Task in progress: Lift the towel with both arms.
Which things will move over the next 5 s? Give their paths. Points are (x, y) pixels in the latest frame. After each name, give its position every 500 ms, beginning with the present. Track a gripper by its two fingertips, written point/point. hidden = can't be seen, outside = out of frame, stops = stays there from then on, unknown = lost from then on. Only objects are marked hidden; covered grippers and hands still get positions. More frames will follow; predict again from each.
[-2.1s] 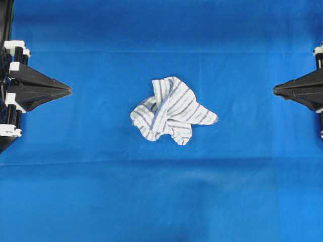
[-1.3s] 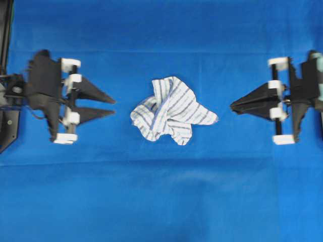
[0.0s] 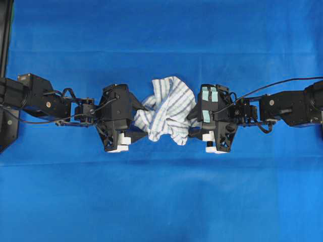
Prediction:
striped white towel: (170, 110) (170, 110) (166, 108) (155, 88) (149, 76) (149, 88) (165, 124) (168, 130) stops
robot's left gripper: (147, 112)/(147, 138) (145, 122)/(145, 125) (144, 110)/(144, 114) (124, 87)/(124, 92) (110, 73)/(110, 78) (117, 57)/(115, 94) (121, 60)/(119, 108) (138, 109)/(132, 148) (148, 132)/(142, 165) (150, 138)/(144, 169) (145, 152)/(144, 155)
robot's right gripper: (188, 138)/(188, 112) (189, 127)/(189, 117) (190, 114)/(190, 102) (191, 91)/(191, 77) (192, 79)/(193, 62) (192, 95)/(193, 47) (195, 102)/(196, 58) (195, 141)/(193, 107) (190, 161)/(186, 131) (190, 164)/(186, 135) (189, 156)/(188, 145)

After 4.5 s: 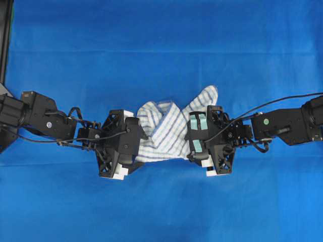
striped white towel: (168, 130) (169, 129) (169, 127) (168, 111) (168, 77) (169, 66) (172, 101) (173, 106) stops
robot's left gripper: (149, 138)/(144, 169) (145, 152)/(144, 155) (147, 147)/(146, 150) (137, 107)/(137, 111) (126, 67)/(126, 72) (124, 53)/(124, 58) (117, 32)/(119, 82) (132, 66)/(131, 109) (148, 91)/(147, 126) (150, 102)/(149, 134) (150, 111)/(150, 128)
robot's right gripper: (190, 164)/(186, 134) (189, 156)/(188, 145) (187, 151)/(185, 139) (190, 114)/(190, 101) (196, 74)/(197, 57) (194, 64)/(195, 47) (193, 80)/(196, 31) (195, 102)/(197, 60) (205, 136)/(205, 103) (204, 149)/(203, 119) (202, 149)/(201, 122)

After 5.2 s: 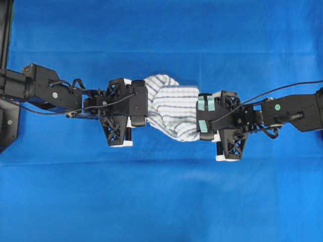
striped white towel: (173, 108) (168, 103) (164, 97) (159, 76) (156, 55) (153, 59) (164, 85) (179, 106) stops
robot's left gripper: (149, 118)/(149, 121) (149, 115)/(149, 118) (141, 99)/(141, 102) (117, 78)/(117, 82) (97, 52)/(97, 57) (98, 51)/(98, 57) (96, 28)/(93, 84) (124, 64)/(122, 109) (153, 98)/(150, 135) (162, 121)/(159, 153) (160, 127)/(158, 152)
robot's right gripper: (202, 139)/(201, 128) (199, 135)/(199, 124) (195, 111)/(196, 97) (200, 71)/(202, 53) (207, 48)/(209, 27) (208, 49)/(210, 28) (202, 69)/(208, 15) (204, 92)/(210, 48) (207, 118)/(211, 82) (200, 135)/(202, 104) (199, 143)/(201, 115)

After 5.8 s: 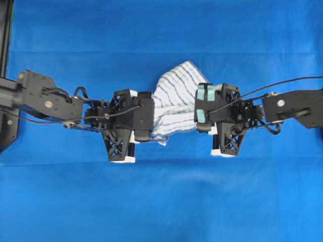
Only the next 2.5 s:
striped white towel: (176, 106) (170, 112) (155, 98) (158, 86) (161, 91) (165, 93)
robot's left gripper: (156, 133)/(155, 137) (148, 120)/(147, 125) (134, 84)/(133, 90) (128, 70)/(128, 77) (127, 70)/(127, 77) (124, 43)/(119, 97)
robot's right gripper: (198, 131)/(198, 122) (202, 114)/(203, 104) (215, 72)/(217, 58) (222, 54)/(225, 39) (222, 55)/(225, 40) (219, 73)/(228, 19)

